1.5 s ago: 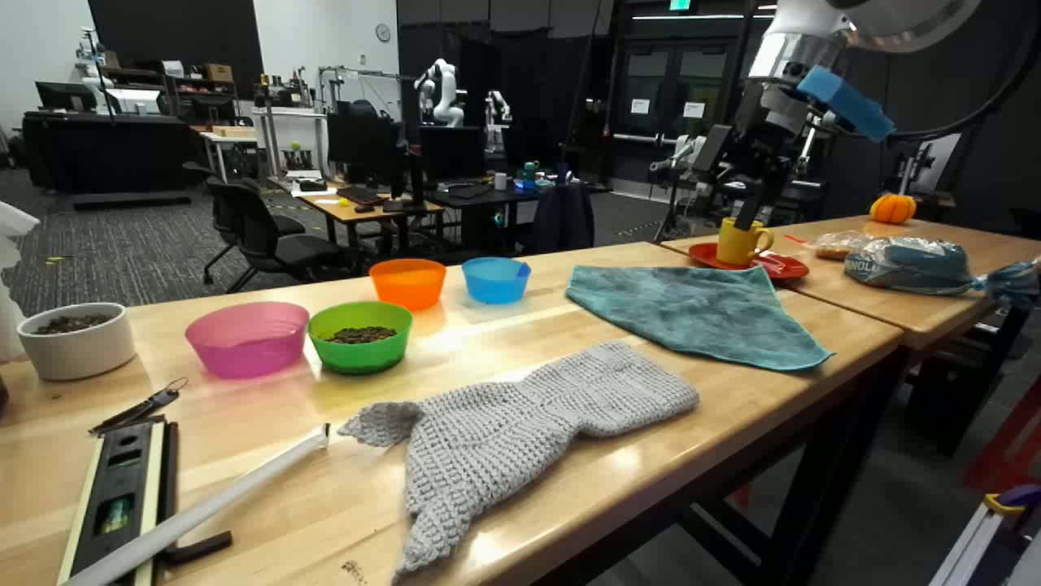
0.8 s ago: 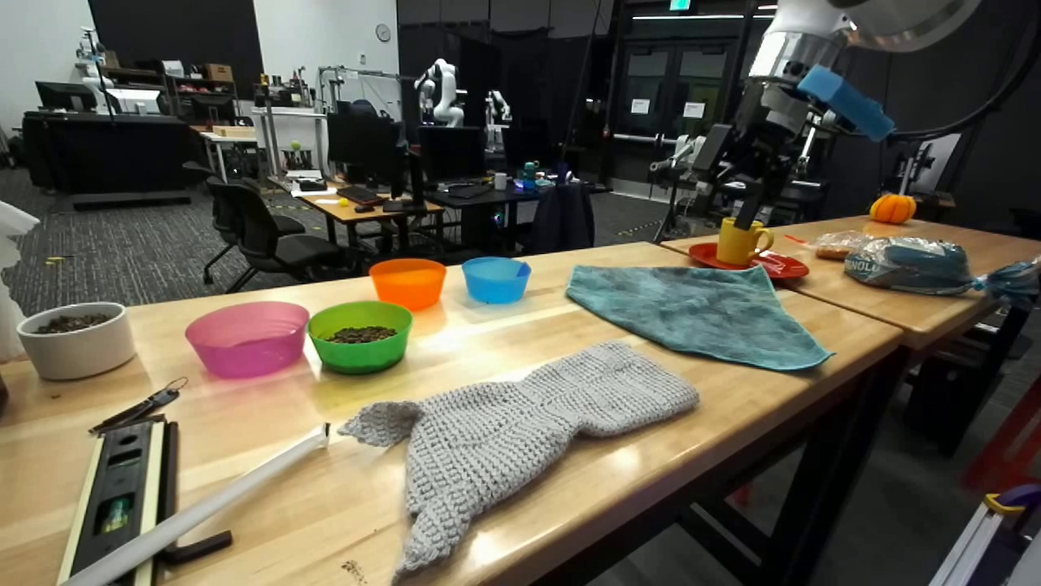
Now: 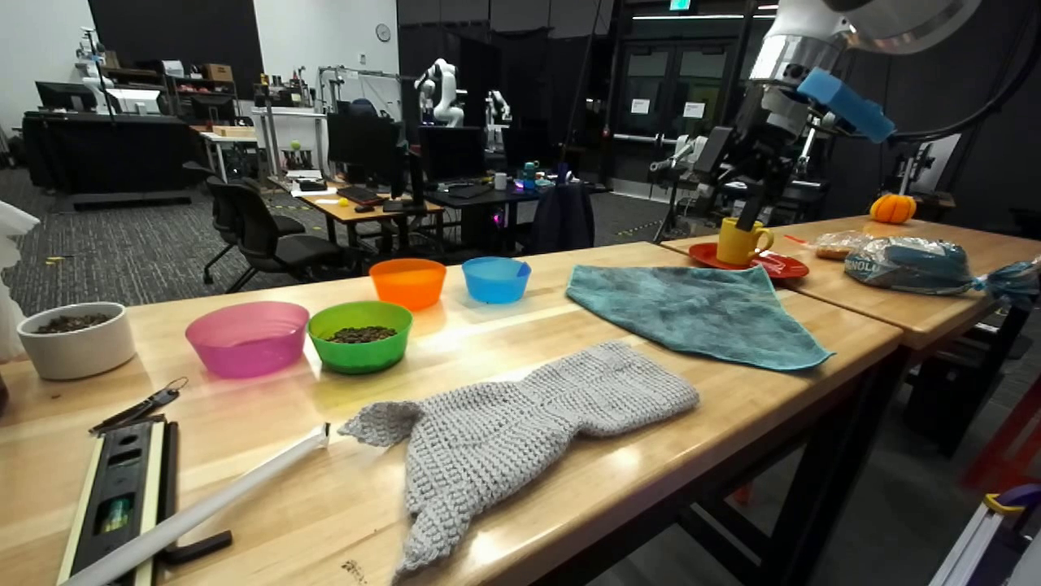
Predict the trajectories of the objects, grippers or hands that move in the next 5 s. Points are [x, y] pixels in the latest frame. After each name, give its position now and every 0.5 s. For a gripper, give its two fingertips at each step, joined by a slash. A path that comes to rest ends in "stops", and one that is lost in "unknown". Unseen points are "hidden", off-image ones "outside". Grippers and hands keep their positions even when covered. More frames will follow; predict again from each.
gripper: [740, 232]/[700, 220] [752, 241]/[710, 230] [776, 266]/[726, 256] [809, 291]/[749, 280] [858, 315]/[789, 303] [870, 346]/[795, 333] [850, 351]/[779, 335] [844, 360]/[776, 344] [816, 364]/[786, 356] [788, 343]/[786, 342] [751, 282]/[750, 282]

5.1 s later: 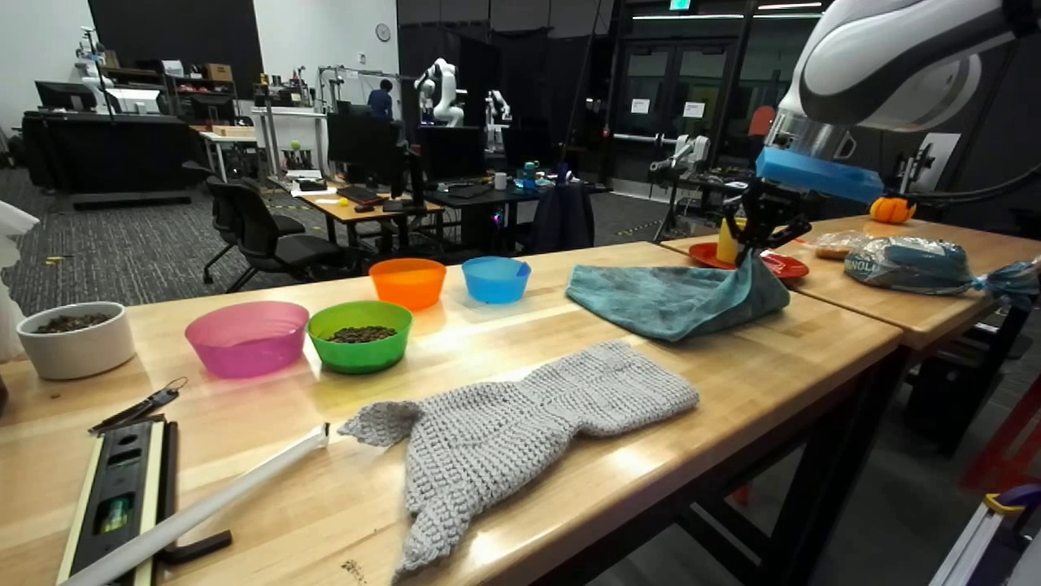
teal towel: [678, 298] [665, 293] [653, 288] [644, 288] [639, 290] stops
gripper: [740, 269]/[739, 269] [688, 253]/[687, 253] [633, 245]/[632, 244] [599, 238]/[598, 238] [585, 243]/[577, 239] [600, 246]/[569, 235] [638, 247]/[595, 234] [676, 249]/[633, 238] [709, 250]/[664, 243] [726, 250]/[681, 243] [727, 251]/[681, 243]

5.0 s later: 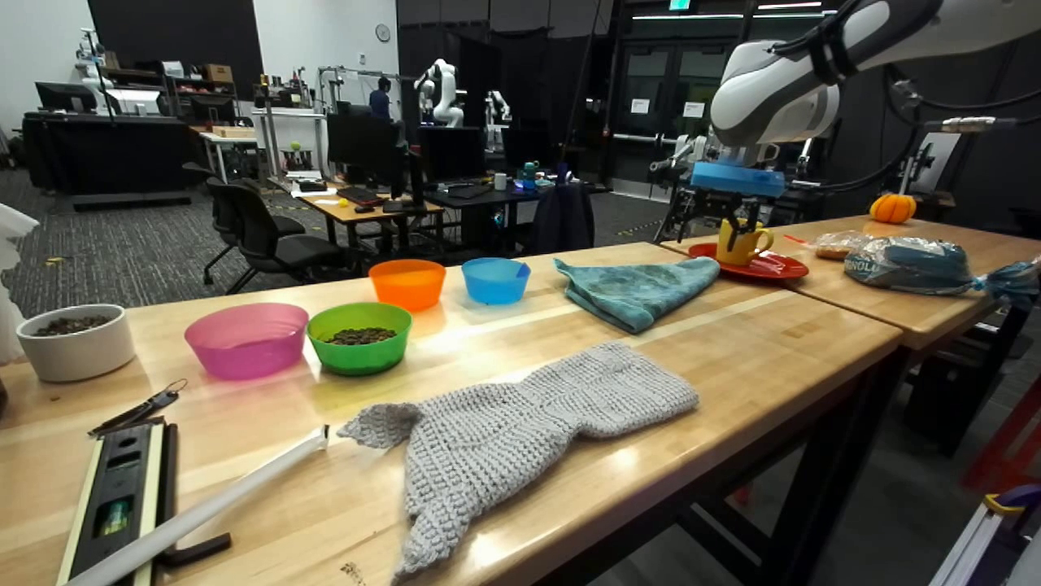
gripper: [727, 251]/[681, 243] [726, 254]/[682, 246] [727, 263]/[685, 255] [723, 274]/[682, 266] [710, 277]/[687, 272] [694, 263]/[692, 263] [683, 239]/[681, 239] [669, 240]/[667, 239] [671, 249]/[669, 248] [657, 259]/[655, 259] [637, 274]/[634, 274]

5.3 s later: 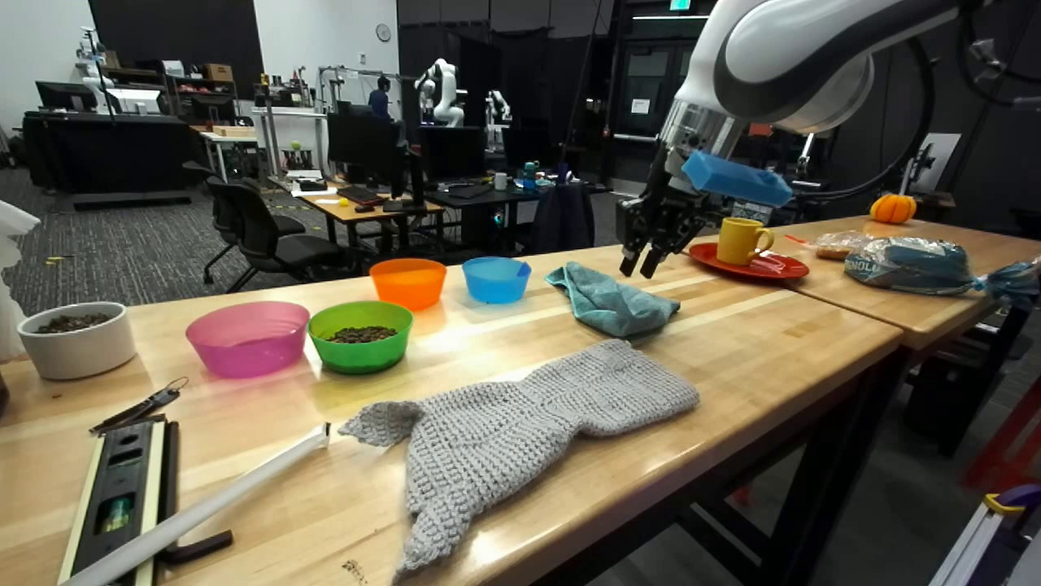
gripper: [642, 277]/[625, 276] [663, 270]/[622, 265] [678, 286]/[630, 282] [673, 298]/[626, 293] [682, 301]/[634, 297] [687, 309]/[653, 308] [673, 308]/[667, 308] [661, 290]/[657, 290] [637, 285]/[633, 285] [623, 298]/[618, 298] [610, 306]/[606, 306]

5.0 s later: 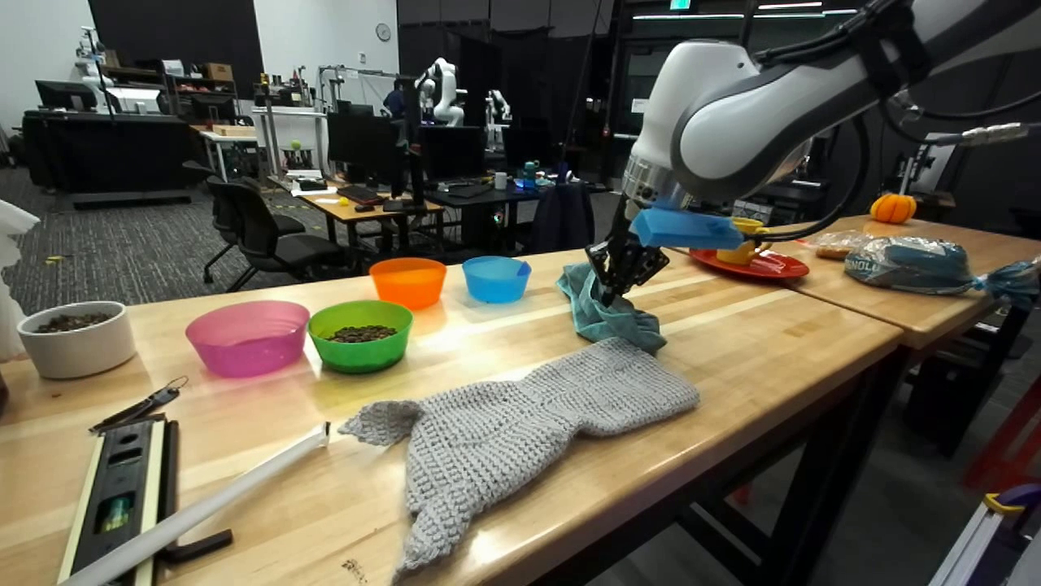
teal towel: [608, 311] [590, 310] [574, 312] stops
gripper: [610, 306]/[606, 306] [585, 307]/[581, 307] [560, 302]/[553, 302] [593, 276]/[564, 274] [655, 264]/[608, 265] [716, 265]/[672, 271] [749, 283]/[717, 284] [763, 309]/[739, 306] [765, 309]/[741, 306] [754, 315]/[729, 312] [736, 334]/[706, 327]

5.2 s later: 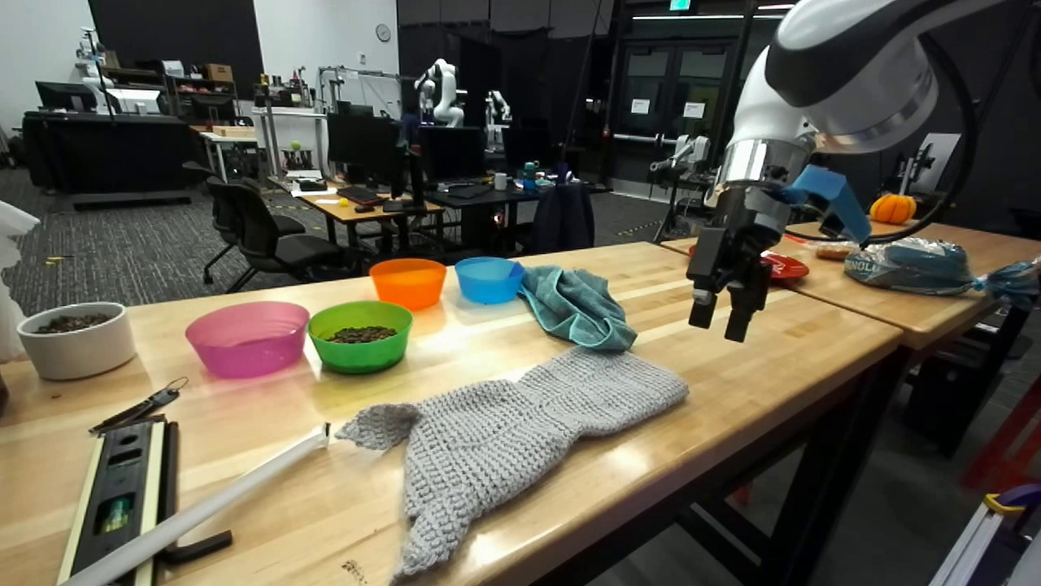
gripper: [732, 343]/[700, 331] [717, 358]/[684, 345] [701, 376]/[669, 369] [681, 379]/[650, 375] [676, 383]/[646, 381] [671, 375]/[642, 373] [671, 375]/[642, 373] [672, 373]/[642, 369] [672, 367]/[640, 362] [662, 378]/[629, 372] [647, 385]/[620, 377]

